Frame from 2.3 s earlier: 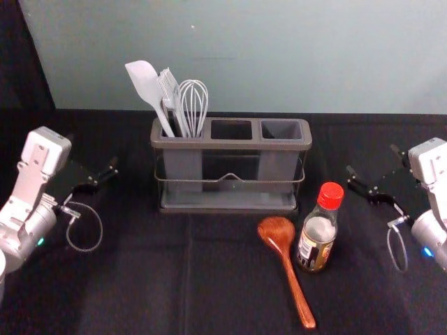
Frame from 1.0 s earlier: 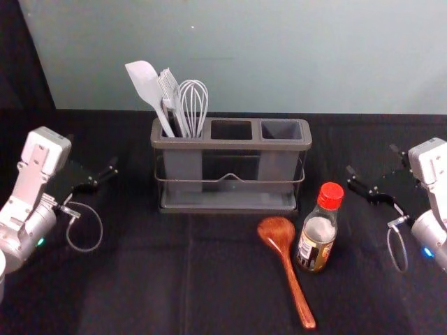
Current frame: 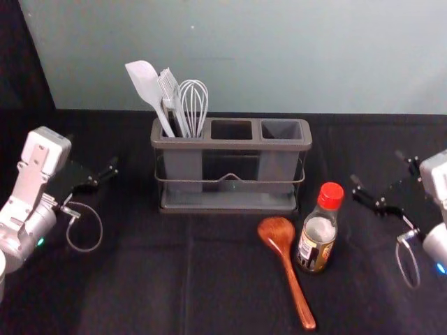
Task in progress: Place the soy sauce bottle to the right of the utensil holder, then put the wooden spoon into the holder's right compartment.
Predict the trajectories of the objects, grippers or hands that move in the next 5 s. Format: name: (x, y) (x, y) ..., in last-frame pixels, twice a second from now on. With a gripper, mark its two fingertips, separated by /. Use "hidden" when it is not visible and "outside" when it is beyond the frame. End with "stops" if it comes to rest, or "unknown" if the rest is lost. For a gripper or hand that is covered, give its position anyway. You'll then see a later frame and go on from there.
soy sauce bottle with red cap: (319, 230) (319, 230) (319, 230) (319, 230) (319, 230) (319, 230) (319, 230) (320, 230) (320, 230) (329, 220) (346, 209)
robot's right gripper: (354, 179)/(395, 156) (362, 199)/(406, 173) (358, 220)/(401, 189) (334, 224)/(374, 192) (309, 214)/(347, 184) (304, 211)/(341, 183) (300, 209)/(337, 180) (305, 202)/(333, 180) (314, 199)/(329, 188) (323, 191)/(338, 179) (342, 179)/(358, 168)

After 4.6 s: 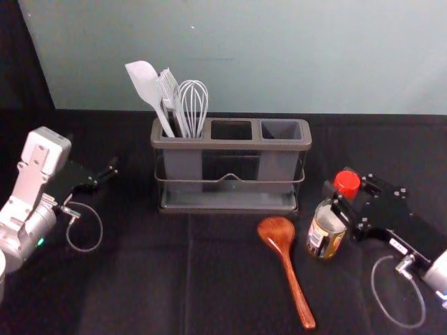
soy sauce bottle with red cap: (332, 217) (350, 207) (360, 192) (354, 178) (343, 166) (332, 160) (326, 161) (324, 163) (322, 164) stops
robot's right gripper: (327, 187)/(342, 176) (346, 177)/(362, 166) (359, 161)/(375, 150) (349, 147)/(365, 137) (336, 134)/(351, 125) (326, 129)/(341, 121) (321, 133)/(334, 123) (318, 134)/(331, 125) (318, 134)/(331, 125) (319, 126)/(346, 107) (321, 127)/(357, 101)

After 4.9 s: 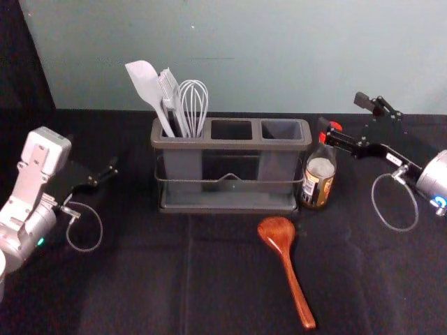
robot's right gripper: (320, 124)/(356, 100) (316, 157)/(352, 127) (291, 217)/(325, 180) (284, 232)/(318, 197) (284, 231)/(318, 196) (272, 257)/(305, 229) (269, 255)/(302, 229) (261, 244)/(296, 222) (260, 245)/(295, 224) (258, 245)/(293, 225) (256, 240)/(291, 220)

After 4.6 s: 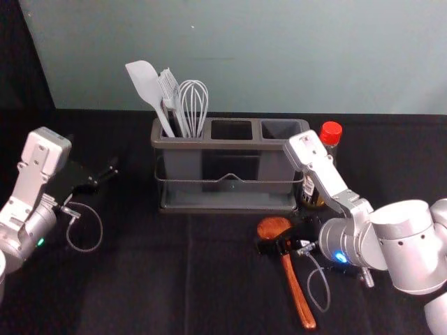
wooden spoon: (287, 267) (287, 266) (288, 266) (290, 267) (294, 270) (298, 263) (301, 241) (302, 240) (302, 234) (322, 172) (328, 117)
robot's right gripper: (258, 245)/(293, 224) (256, 239)/(291, 219) (256, 239)/(289, 220) (259, 239)/(288, 221) (262, 242)/(292, 222) (264, 232)/(294, 207) (268, 208)/(300, 180) (268, 209)/(301, 181) (269, 209)/(301, 180) (291, 140)/(337, 109) (310, 81)/(368, 46)

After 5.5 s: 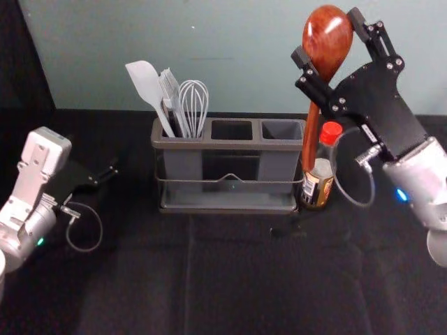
wooden spoon: (320, 77) (305, 57) (297, 49) (284, 54) (280, 75) (277, 95) (275, 109) (278, 121) (287, 129) (292, 133) (292, 130)
robot's right gripper: (297, 52)/(346, 17) (283, 31)/outside (275, 20)/outside (260, 27)/outside (256, 49)/(295, 22) (257, 70)/(295, 45) (254, 92)/(291, 66) (260, 95)/(298, 70) (266, 104)/(307, 77) (267, 90)/(316, 60) (267, 87)/(319, 53)

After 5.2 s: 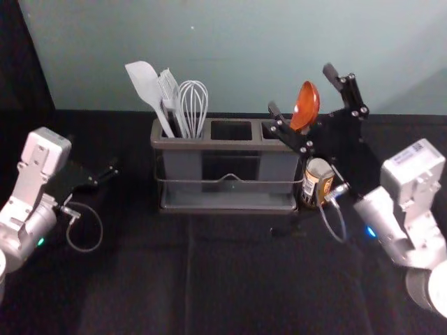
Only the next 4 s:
robot's right gripper: (272, 107)/(325, 71) (288, 155)/(343, 122) (293, 174)/(346, 144) (296, 169)/(350, 138) (380, 182)/(437, 162) (382, 190)/(432, 178) (355, 167)/(399, 154) (339, 153)/(381, 140) (339, 153)/(381, 140)

